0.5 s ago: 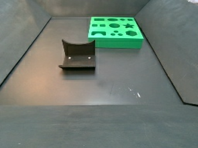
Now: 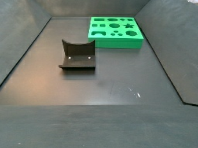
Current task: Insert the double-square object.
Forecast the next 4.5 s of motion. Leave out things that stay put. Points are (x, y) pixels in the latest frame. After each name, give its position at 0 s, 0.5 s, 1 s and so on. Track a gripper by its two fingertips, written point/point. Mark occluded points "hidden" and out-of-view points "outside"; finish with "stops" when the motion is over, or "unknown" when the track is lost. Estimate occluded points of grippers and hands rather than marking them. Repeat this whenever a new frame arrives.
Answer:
red double-square peg: hidden hidden hidden (102, 6) (102, 8) (101, 10) (100, 12) stops
robot gripper: outside outside outside (101, 4)/(99, 2) (98, 7)/(98, 5) (96, 10)/(96, 7) (95, 11)/(96, 9) (95, 13)/(95, 11) stops

